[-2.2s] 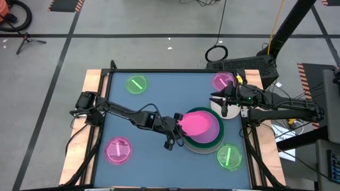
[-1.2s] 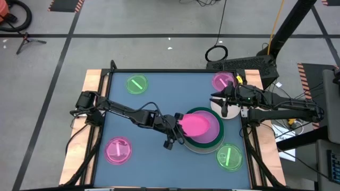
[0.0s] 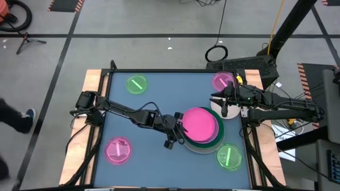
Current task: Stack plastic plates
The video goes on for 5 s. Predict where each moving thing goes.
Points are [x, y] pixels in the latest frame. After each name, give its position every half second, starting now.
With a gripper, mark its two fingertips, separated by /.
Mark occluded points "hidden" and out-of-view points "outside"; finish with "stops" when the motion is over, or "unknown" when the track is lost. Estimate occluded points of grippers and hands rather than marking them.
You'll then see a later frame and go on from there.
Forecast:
white plate: [226, 106] [226, 106] [226, 106] [226, 106] [226, 106] [223, 101] [220, 98] [219, 98] [217, 94] [215, 91] [215, 86]
robot's left gripper: [188, 132]/[186, 138] [188, 129]/[186, 135] [188, 128]/[187, 134] [188, 128]/[187, 134] [188, 127]/[187, 133] [189, 126]/[187, 132] [189, 126]/[187, 132] [189, 124]/[188, 130] stops
robot's right gripper: [210, 99]/[211, 95] [210, 99]/[211, 96] [213, 90]/[216, 89] [213, 96]/[216, 95] [212, 97]/[215, 96] [208, 99]/[211, 98] [205, 98]/[208, 97] [202, 97]/[205, 96] [201, 98]/[204, 96] [200, 97]/[201, 97] [204, 94]/[205, 94]

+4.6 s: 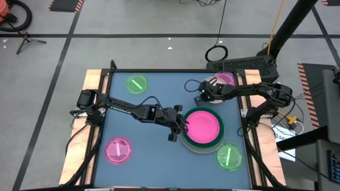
white plate: [215, 90] [215, 85] [205, 101] [202, 114] [200, 124] stops
robot's left gripper: [189, 123]/[188, 129] [189, 123]/[188, 129] [184, 124]/[183, 130] [175, 121]/[174, 127] [176, 119]/[175, 125] [172, 120]/[171, 126] [160, 113]/[160, 119] [156, 107]/[155, 113] [150, 99]/[150, 105] stops
robot's right gripper: [201, 97]/[201, 96] [206, 94]/[206, 94] [202, 113]/[202, 112] [200, 129]/[200, 128] [200, 138]/[201, 137] [198, 133]/[199, 129] [197, 111]/[199, 109] [193, 101]/[196, 99] [204, 90]/[206, 88] [213, 86]/[216, 84] [212, 86]/[215, 85]

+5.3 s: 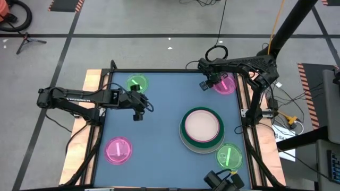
translucent pink plate: [224, 84] [224, 84] [216, 94] [209, 104] [201, 114] [201, 123] stops
robot's left gripper: [148, 99]/[149, 105] [148, 99]/[149, 105] [150, 99]/[150, 105] [150, 99]/[151, 104] [150, 99]/[151, 104] [150, 99]/[151, 104] [149, 100]/[150, 105] [146, 100]/[148, 105] [141, 94]/[144, 98] stops
robot's right gripper: [212, 86]/[215, 85] [212, 86]/[214, 85] [210, 84]/[210, 84] [201, 89]/[201, 89] [201, 123]/[201, 123] [199, 137]/[200, 135] [196, 128]/[197, 123] [200, 111]/[201, 107] [203, 100]/[204, 97] stops

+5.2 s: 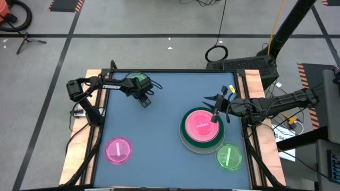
translucent green plate: [137, 84] [138, 82] [139, 81] [142, 82] [153, 88] [168, 99] [185, 117] [192, 123] [195, 126] stops
robot's left gripper: [141, 94]/[144, 98] [141, 89]/[144, 92] [141, 90]/[143, 94] [143, 92]/[143, 93] [149, 94]/[149, 94] [167, 110]/[167, 111] [180, 127]/[180, 128] [185, 132]/[184, 133] [188, 135]/[188, 135] [189, 136]/[189, 136] [190, 134]/[189, 138]

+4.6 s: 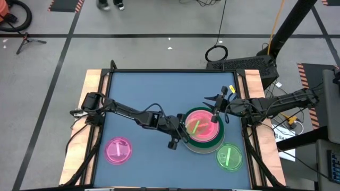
robot's left gripper: [189, 136]/[189, 136] [190, 134]/[189, 138] [190, 134]/[189, 138] [171, 130]/[171, 134] [142, 136]/[143, 140] [133, 139]/[134, 143] [124, 144]/[125, 147] [124, 149]/[126, 151] [127, 153]/[132, 158] [129, 152]/[135, 157] [129, 150]/[134, 154]

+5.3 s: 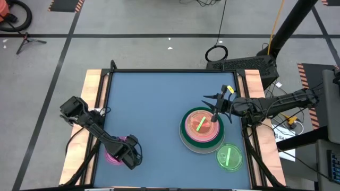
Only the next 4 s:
translucent pink plate: [118, 150] [121, 144] [132, 139] [156, 126] [173, 121] [187, 118] [199, 117] [199, 120] [200, 123]
robot's left gripper: [129, 150]/[132, 154] [131, 151]/[132, 152] [136, 151]/[136, 151] [155, 137]/[155, 137] [178, 125]/[178, 125] [189, 126]/[189, 126] [195, 128]/[195, 128] [196, 129]/[196, 129] [196, 127]/[196, 130]

